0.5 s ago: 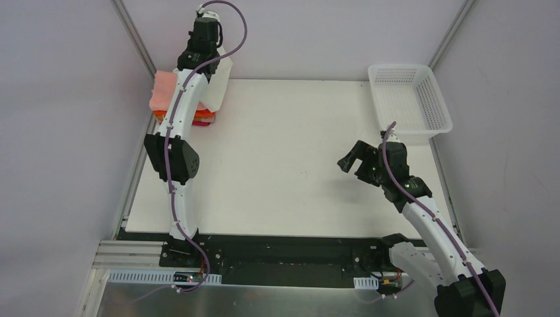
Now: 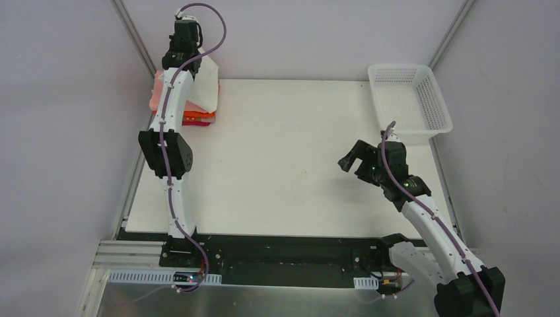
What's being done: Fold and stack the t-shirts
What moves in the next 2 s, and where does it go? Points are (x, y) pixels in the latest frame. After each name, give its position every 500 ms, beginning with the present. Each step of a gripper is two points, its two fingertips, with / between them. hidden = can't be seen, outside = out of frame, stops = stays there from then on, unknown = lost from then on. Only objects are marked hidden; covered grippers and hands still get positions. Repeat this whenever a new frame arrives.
folded white t-shirt: (198, 82) (186, 88) stops
robot's left gripper: (175, 60)/(176, 60) (163, 79)/(164, 79) (153, 82)/(167, 83) (145, 70)/(172, 66) (184, 123)/(212, 115)

